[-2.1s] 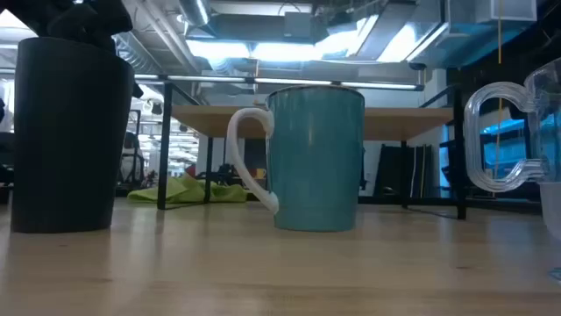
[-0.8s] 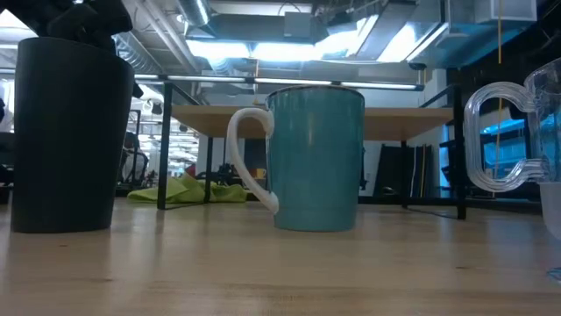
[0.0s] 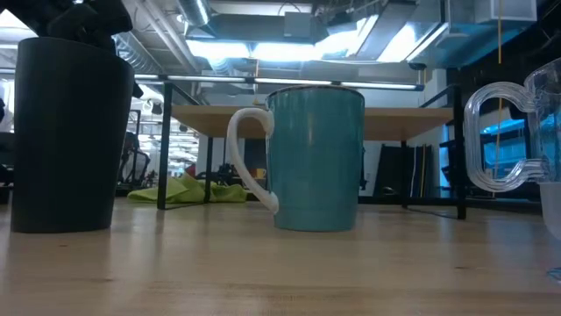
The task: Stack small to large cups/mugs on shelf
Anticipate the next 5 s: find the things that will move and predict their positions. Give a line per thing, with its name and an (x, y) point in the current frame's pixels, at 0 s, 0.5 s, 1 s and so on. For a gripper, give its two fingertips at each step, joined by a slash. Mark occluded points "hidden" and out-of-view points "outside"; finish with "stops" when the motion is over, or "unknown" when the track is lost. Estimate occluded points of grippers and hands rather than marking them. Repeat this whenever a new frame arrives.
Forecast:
robot's left gripper: (140, 95)/(140, 95) (140, 95)/(140, 95) (167, 60)/(167, 60) (185, 22)/(185, 22) outside outside outside outside (295, 33)/(293, 30) (316, 29)/(312, 21) (306, 66)/(299, 55)

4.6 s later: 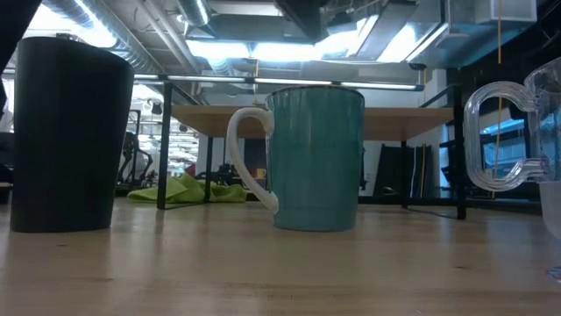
teal mug with white handle: (307, 157) (307, 157) (307, 157) (307, 157) (306, 157) (302, 157) (298, 155) (294, 154) (289, 143) (285, 95) (281, 47)
robot's left gripper: (309, 39)/(304, 29) (298, 80)/(291, 71) (302, 67)/(295, 59) (307, 86)/(300, 80) (312, 93)/(306, 87) (300, 118)/(293, 114) (301, 118)/(294, 114) (299, 116)/(297, 115) (292, 80)/(291, 79) outside (278, 15)/(278, 14)

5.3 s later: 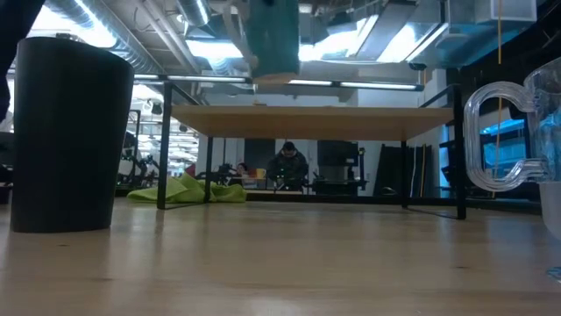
teal mug with white handle: (267, 34) (258, 49) (239, 61) (229, 65) (230, 65) (226, 71) (226, 71) (226, 74) (226, 74) (231, 76) (231, 76)
robot's left gripper: outside (263, 20)/(263, 19) (250, 33)/(251, 32) (243, 39)/(244, 38) (244, 41)/(245, 40) (235, 57)/(236, 56) (239, 46)/(239, 46) (239, 49)/(240, 48) (240, 50)/(241, 49) (243, 57)/(244, 56) (242, 55)/(246, 52)

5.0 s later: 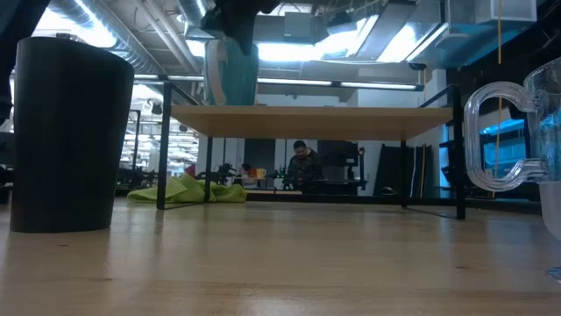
robot's left gripper: (242, 55)/(246, 52) (252, 31)/(257, 27) (262, 21)/(265, 16) (275, 24)/(275, 24) (279, 54)/(279, 54) (268, 63)/(268, 63) (291, 46)/(291, 46) outside outside outside outside

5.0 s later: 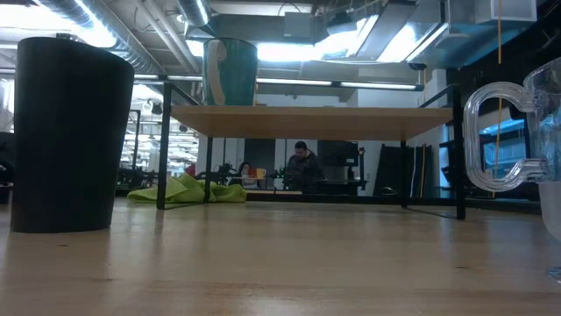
tall black cup: (70, 135) (70, 135) (70, 135) (70, 135) (70, 135) (70, 135) (87, 109) (108, 77) (153, 47) (234, 21) (256, 8)
robot's left gripper: outside outside outside (46, 15)/outside (48, 43)/(13, 25) (51, 57)/(19, 42) (48, 75)/(17, 65) (33, 63)/(32, 63) outside outside outside

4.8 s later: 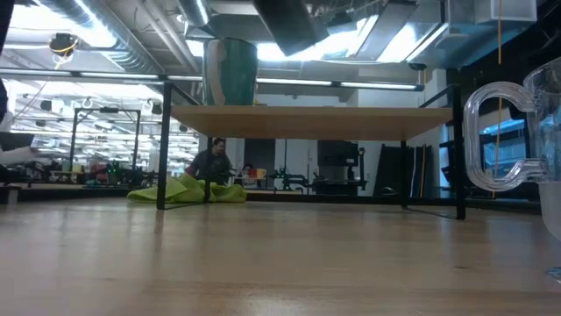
tall black cup: (282, 6) (217, 11) (153, 15) (105, 90) (94, 136) stops
robot's left gripper: outside outside outside (109, 31)/(108, 28) (141, 10)/outside outside (242, 10)/(243, 6) (244, 55)/(244, 53) (246, 47)/(245, 46) (251, 52)/(251, 50) (284, 22)/(289, 17)

